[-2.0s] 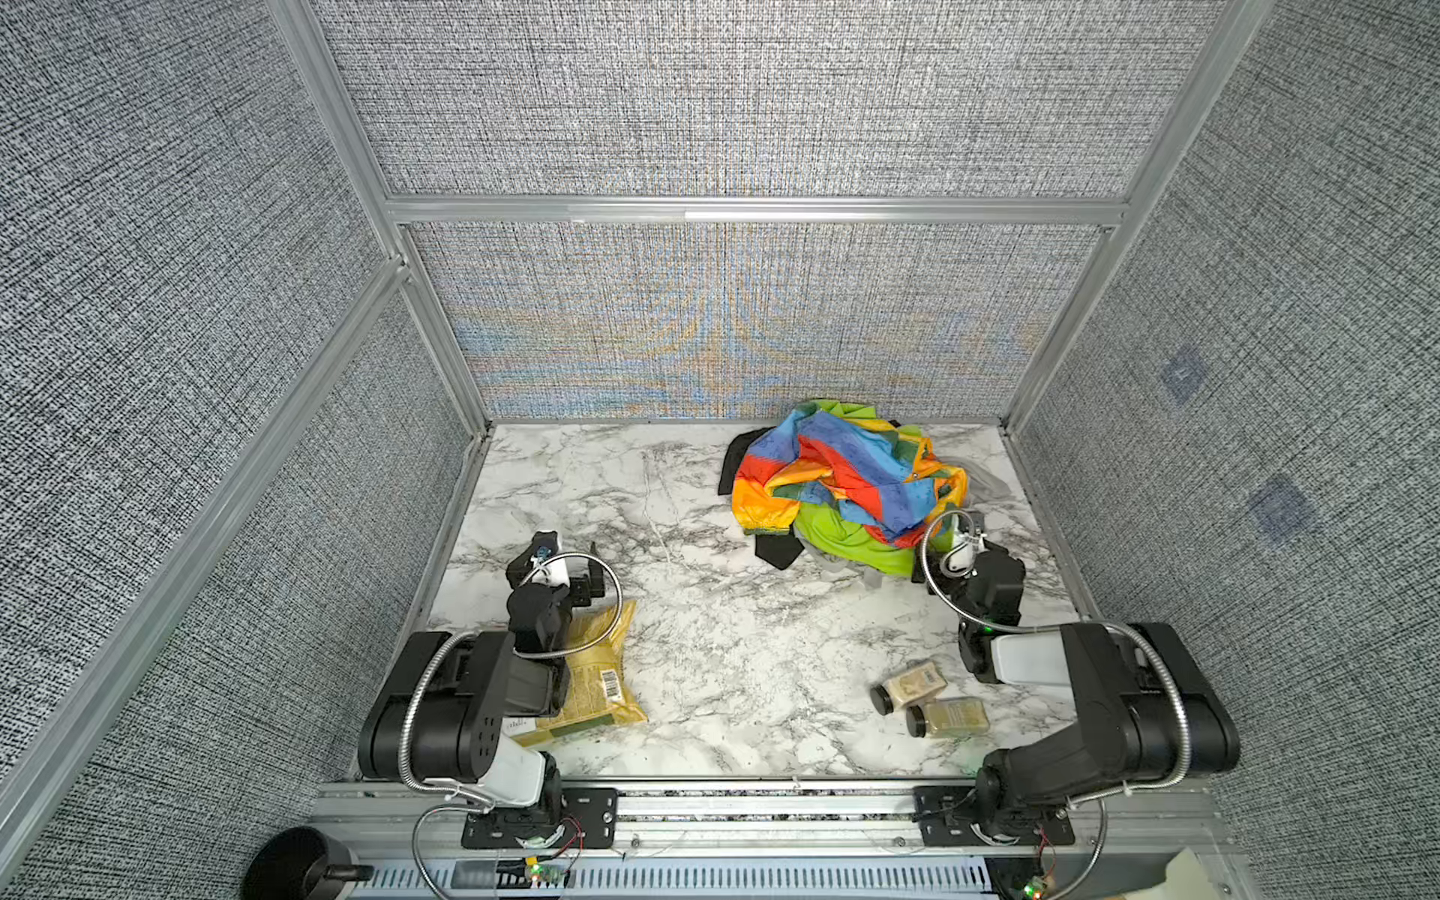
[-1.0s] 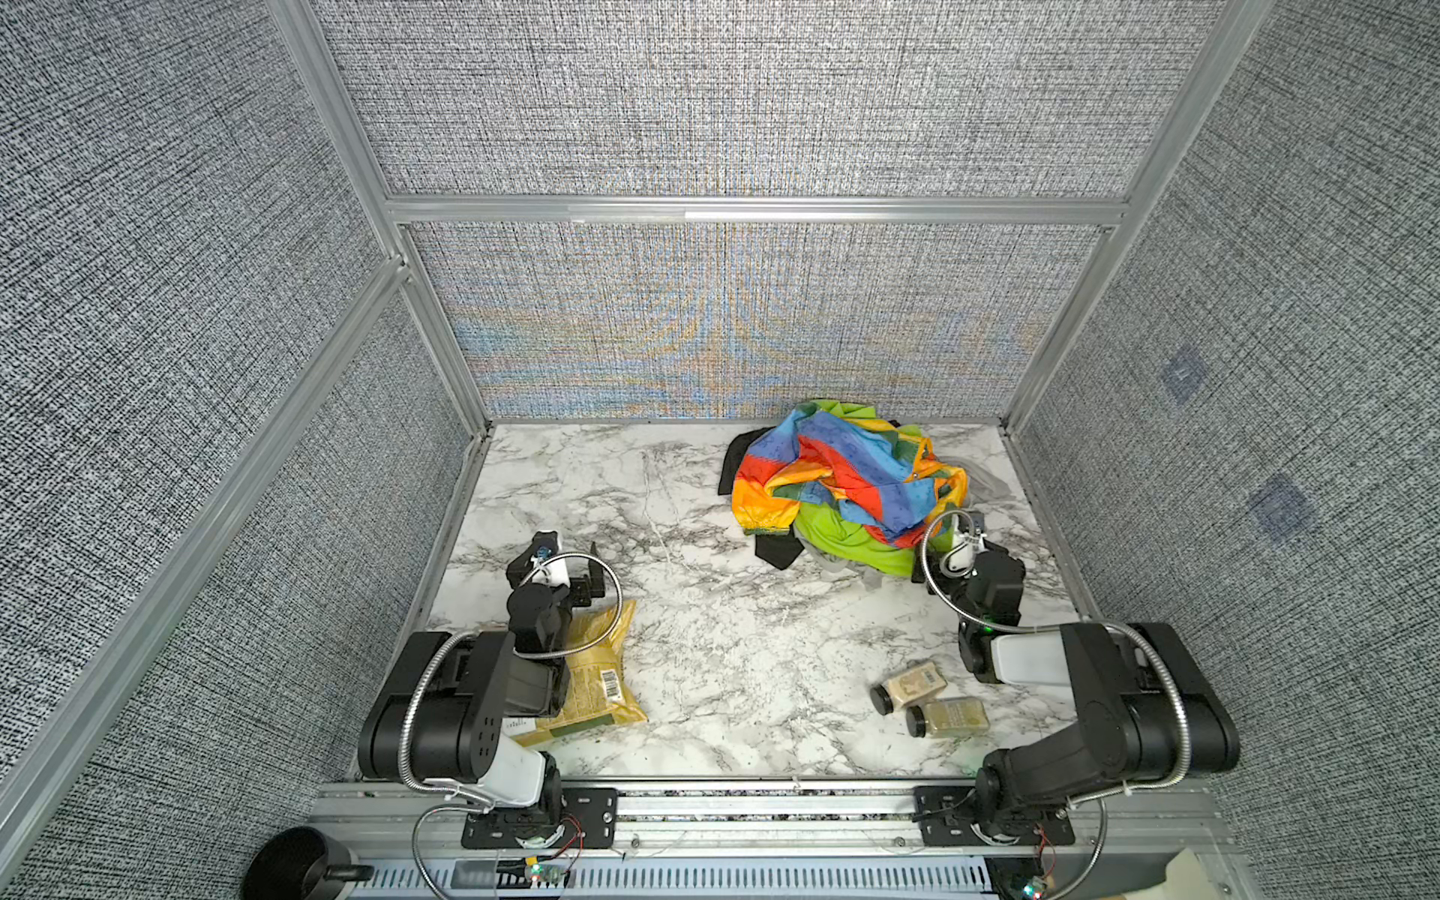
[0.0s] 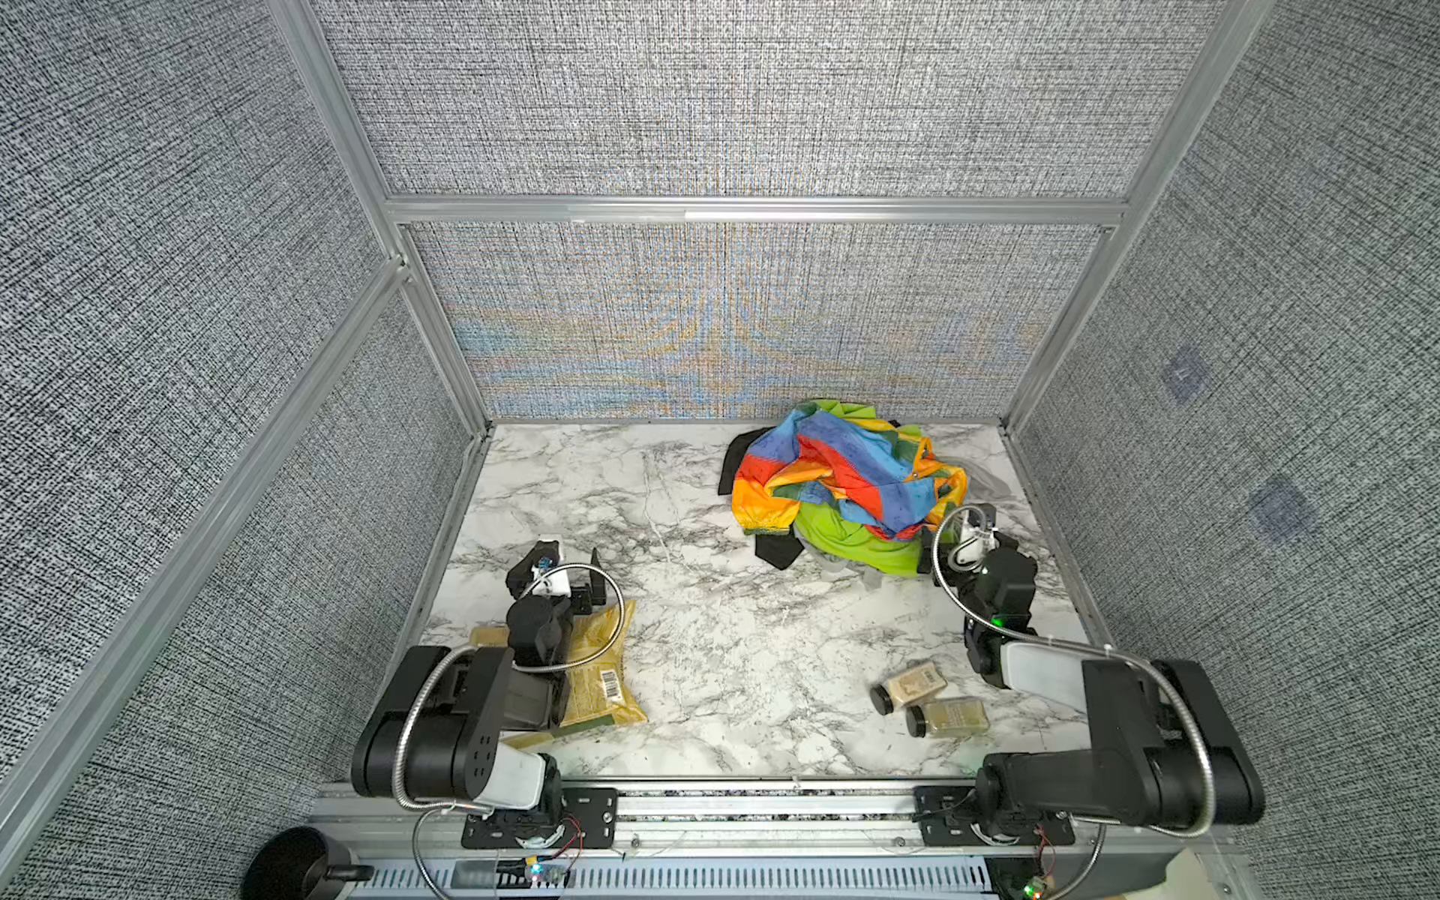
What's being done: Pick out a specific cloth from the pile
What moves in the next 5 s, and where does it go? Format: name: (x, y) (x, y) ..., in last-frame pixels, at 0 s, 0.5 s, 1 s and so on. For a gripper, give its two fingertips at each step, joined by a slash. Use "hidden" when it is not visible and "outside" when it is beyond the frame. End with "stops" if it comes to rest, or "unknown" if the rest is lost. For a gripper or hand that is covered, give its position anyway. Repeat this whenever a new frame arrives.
rainbow-coloured cloth: (846, 475) (846, 475) (846, 475) (846, 475) (846, 475) (846, 475) (846, 475) (835, 468) stops
robot's left gripper: (535, 548)/(592, 548) (529, 469)/(591, 462) (611, 402)/(663, 411) (657, 430)/(696, 444) (666, 434)/(705, 451) (672, 438)/(710, 455) stops
robot's right gripper: (925, 528)/(984, 529) (945, 483)/(1007, 491) (952, 464)/(1010, 481) (903, 496)/(957, 508) (913, 535)/(961, 557) (929, 555)/(954, 576) (924, 539)/(943, 559) (897, 490)/(916, 506) (857, 468)/(883, 485) (871, 460)/(905, 479) (934, 486)/(970, 508)

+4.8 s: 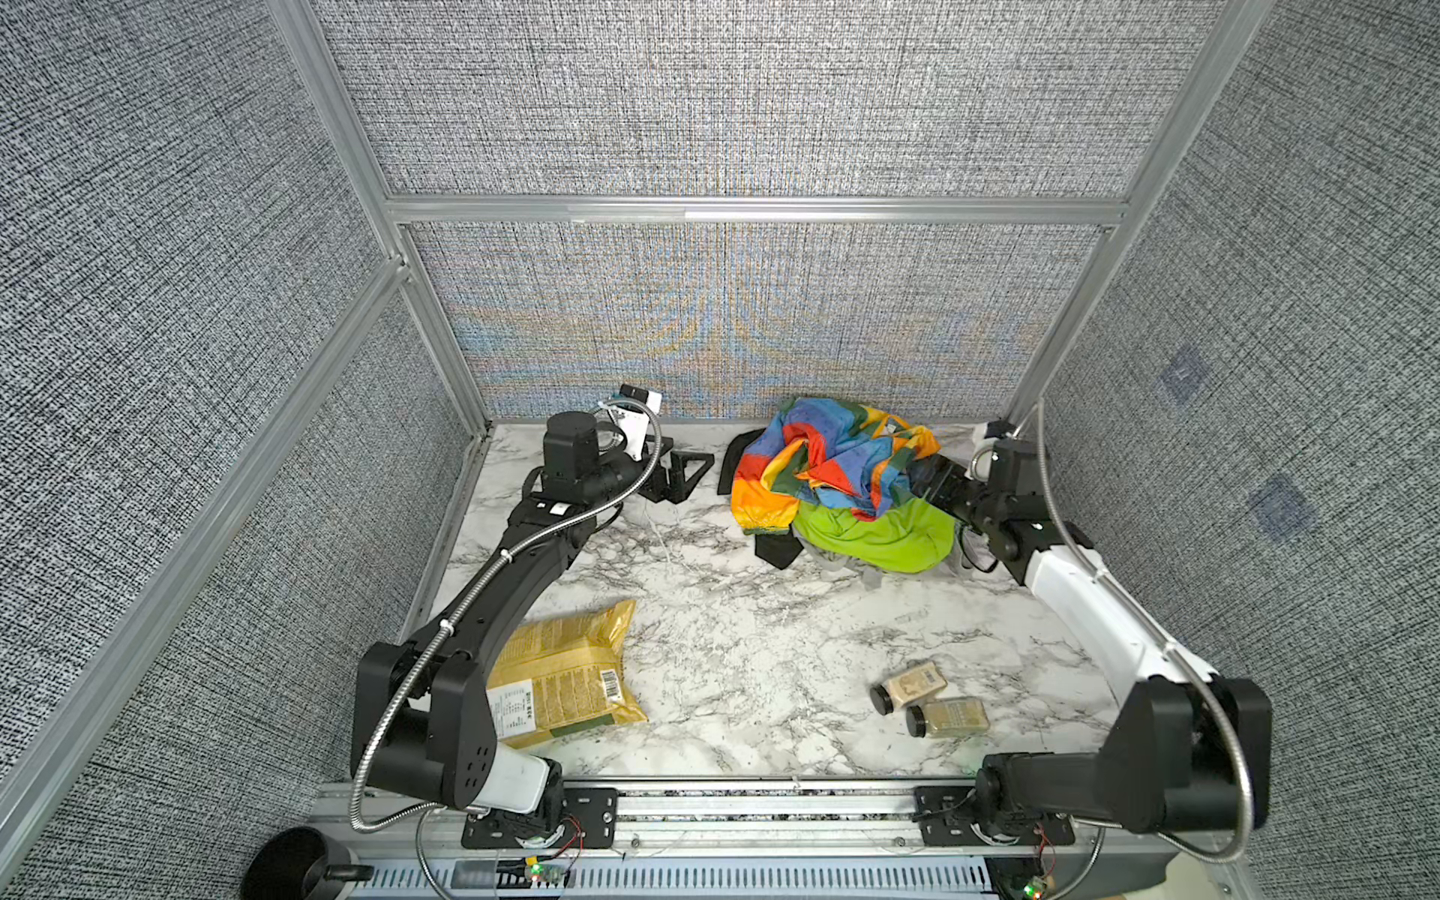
lime green shorts: (871, 511) (871, 511) (871, 511) (880, 511) (898, 514) (907, 500) (939, 491) (974, 488) (1003, 482) (1031, 455) (1098, 410)
rainbow-coloured cloth: (828, 459) (828, 459) (828, 459) (834, 465) (850, 479) (842, 475) (843, 480) (843, 493) (841, 505) (842, 508) (850, 517)
black cloth: (783, 488) (783, 488) (783, 488) (787, 492) (799, 506) (801, 508) (801, 508) (807, 504) (812, 500) stops
grey cloth: (920, 522) (920, 522) (920, 522) (922, 524) (927, 538) (929, 544) (933, 544) (942, 546) (951, 547) stops
robot's right gripper: (910, 465)/(946, 486) (929, 539)/(955, 561) (908, 545)/(931, 569) (940, 547)/(941, 549) (964, 511)/(967, 513) (969, 464)/(971, 465) (1000, 452)/(1003, 453) (1037, 419)/(1040, 420) (1106, 381)/(1109, 383) (1134, 309)/(1138, 311) (1246, 212)/(1248, 214)

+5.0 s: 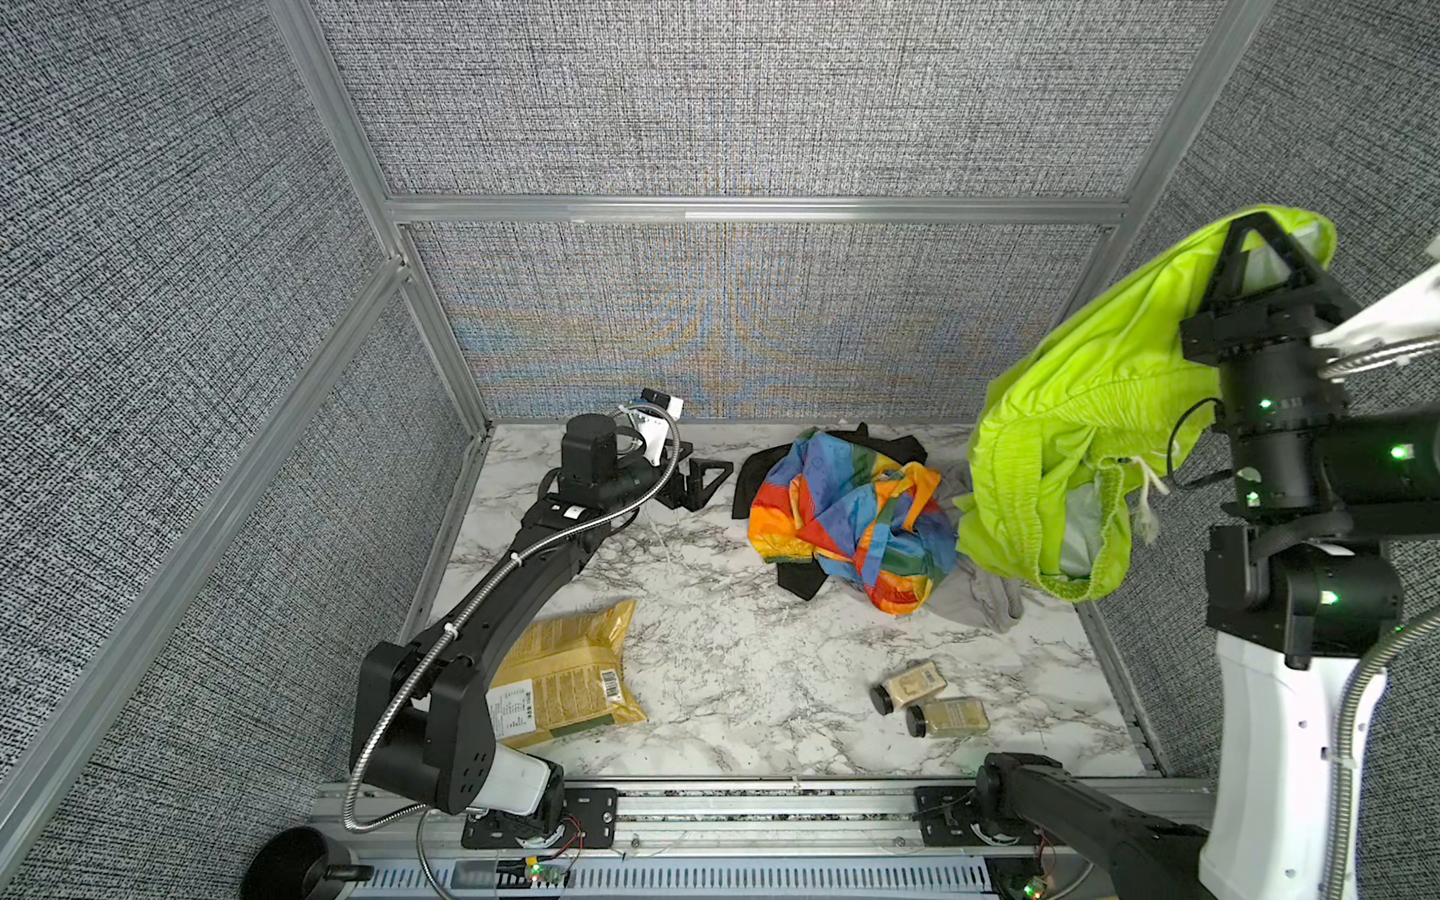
lime green shorts: (1098, 409) (998, 385) (858, 381) (746, 406) (675, 442) (690, 475) (665, 490) (641, 497) (637, 503) (643, 539) (642, 544)
robot's left gripper: (694, 445)/(732, 465) (684, 441)/(721, 460) (620, 420)/(660, 437) (550, 411)/(591, 420) stops
robot's right gripper: (1246, 212)/(1248, 214) (1139, 164)/(1141, 165) (882, 192)/(885, 192) (716, 250)/(719, 249) (694, 262)/(696, 260) (670, 321)/(673, 320) (663, 329)/(665, 328) (647, 371)/(649, 370) (639, 378)/(641, 376) (653, 488)/(655, 487) (659, 527)/(662, 525)

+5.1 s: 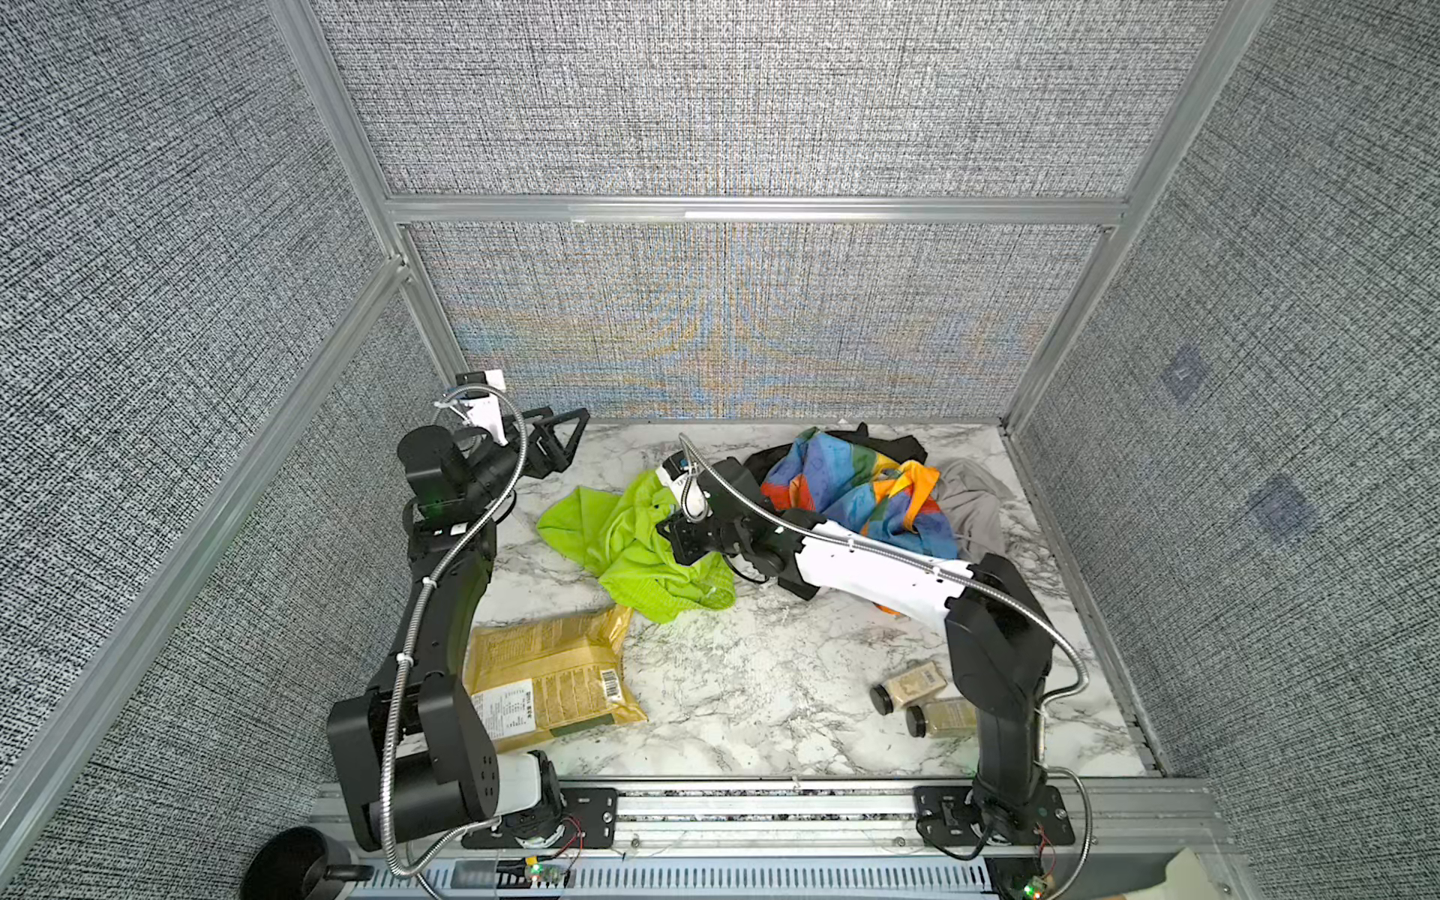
lime green shorts: (641, 544) (638, 544) (638, 543) (639, 542) (639, 542) (639, 542) (628, 522) (626, 520) (624, 524) (627, 508) (626, 499)
robot's left gripper: (551, 411)/(587, 417) (550, 411)/(586, 416) (551, 412)/(587, 416) (586, 417)/(628, 419) (627, 517)/(676, 515) (634, 540)/(676, 535) (616, 516)/(654, 504) (605, 481)/(653, 469) (637, 519)/(685, 514) (636, 519)/(677, 512) (625, 488)/(672, 479)
robot's right gripper: (658, 527)/(660, 526) (646, 534)/(648, 533) (647, 549)/(672, 538) (701, 544)/(741, 525) (778, 552)/(821, 532) (804, 550)/(849, 534) (822, 552)/(869, 537) (836, 559)/(883, 545) stops

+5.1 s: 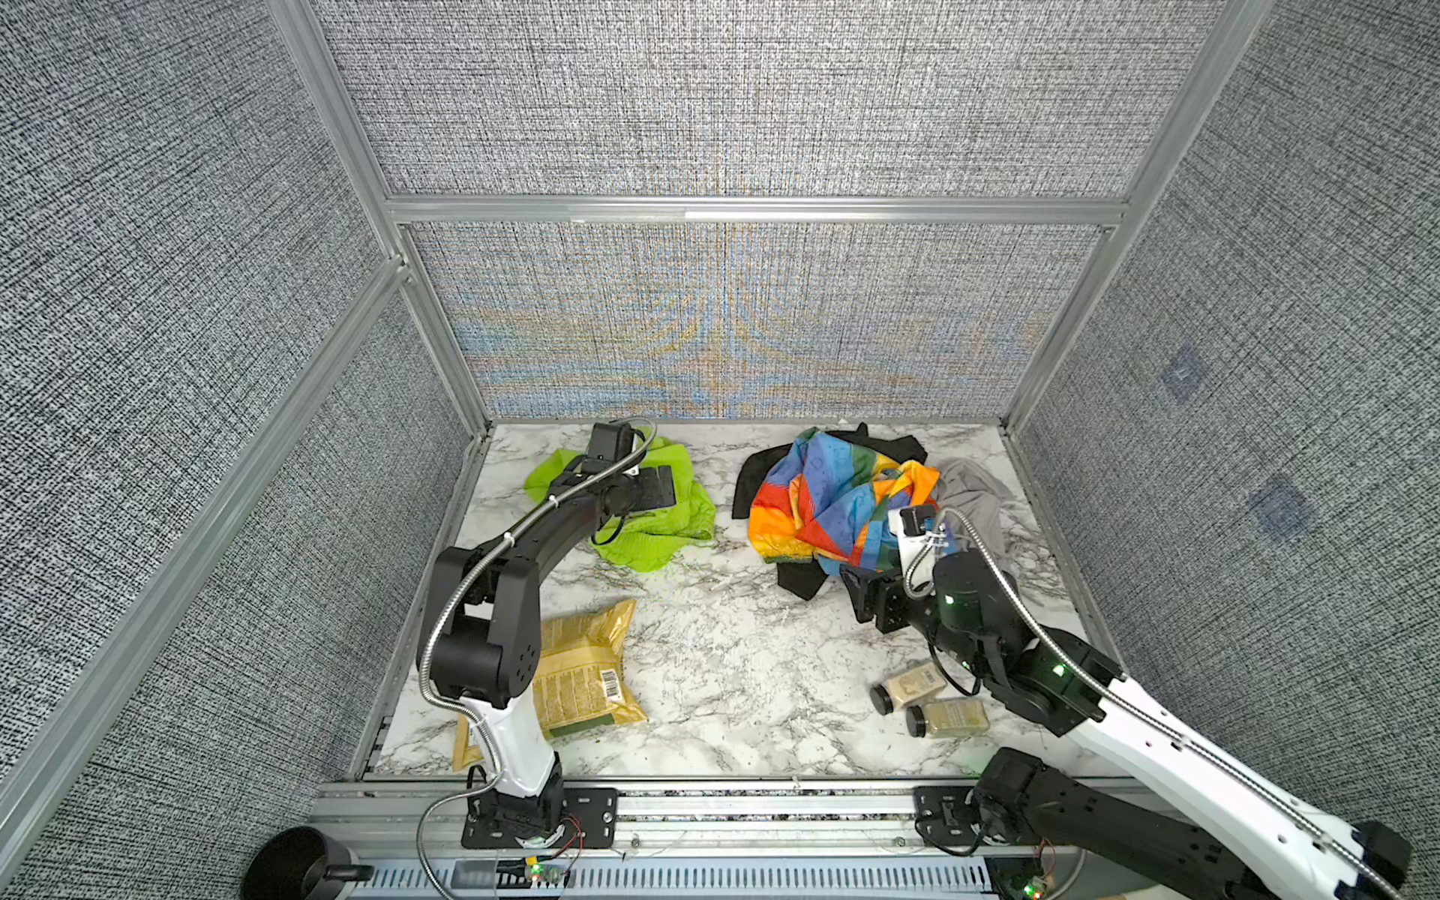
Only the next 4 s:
robot's left gripper: (622, 489)/(669, 481) (622, 531)/(667, 525) (620, 517)/(663, 507) (612, 494)/(660, 483) (573, 516)/(627, 506) (541, 530)/(598, 526) (531, 554)/(587, 552) (535, 545)/(591, 544) unknown
robot's right gripper: (842, 568)/(889, 555) (837, 570)/(883, 557) (827, 584)/(869, 565) (836, 577)/(880, 559) (871, 552)/(924, 546) (920, 550)/(983, 559) (961, 545)/(1023, 560) (930, 551)/(988, 557) unknown

